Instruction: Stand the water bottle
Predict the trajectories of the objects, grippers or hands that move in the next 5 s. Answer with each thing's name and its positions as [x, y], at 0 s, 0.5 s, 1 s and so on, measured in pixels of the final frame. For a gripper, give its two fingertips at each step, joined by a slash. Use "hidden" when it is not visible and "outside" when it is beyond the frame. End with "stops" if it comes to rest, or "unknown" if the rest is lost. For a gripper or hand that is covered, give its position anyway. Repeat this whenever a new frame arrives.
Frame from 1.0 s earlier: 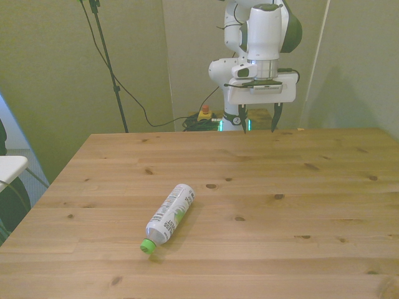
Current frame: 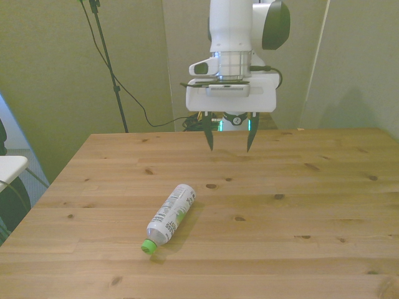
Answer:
white bottle with green cap: [170, 216] [171, 216] [171, 216] [171, 216] [171, 216] [172, 216] [173, 217] [179, 212] [198, 193] [218, 175] [230, 160]
robot gripper: [212, 151]/[247, 152] [168, 202]/[206, 209] [150, 217]/[188, 229] [147, 229]/[182, 241] [144, 241]/[176, 253] [145, 250]/[170, 259] [150, 251]/[163, 256] [158, 240]/[174, 246] [182, 206]/[199, 210] [207, 171]/[225, 175] [220, 147]/[238, 149]

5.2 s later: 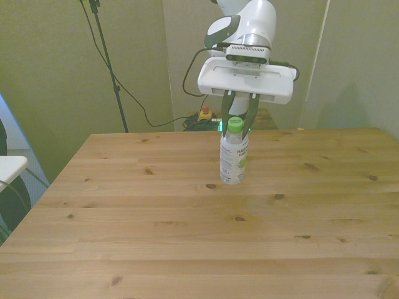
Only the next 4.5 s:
white bottle with green cap: [234, 154] [241, 177] [239, 197] [235, 213] [233, 216] [233, 213] stops
robot gripper: [224, 138]/[243, 140] [231, 158]/[250, 161] [228, 178]/[248, 182] [223, 195]/[243, 201] [219, 199]/[241, 206] [217, 195]/[246, 203] [217, 174]/[258, 183] [224, 152]/[263, 157] [231, 130]/[267, 131] [216, 129]/[252, 128]

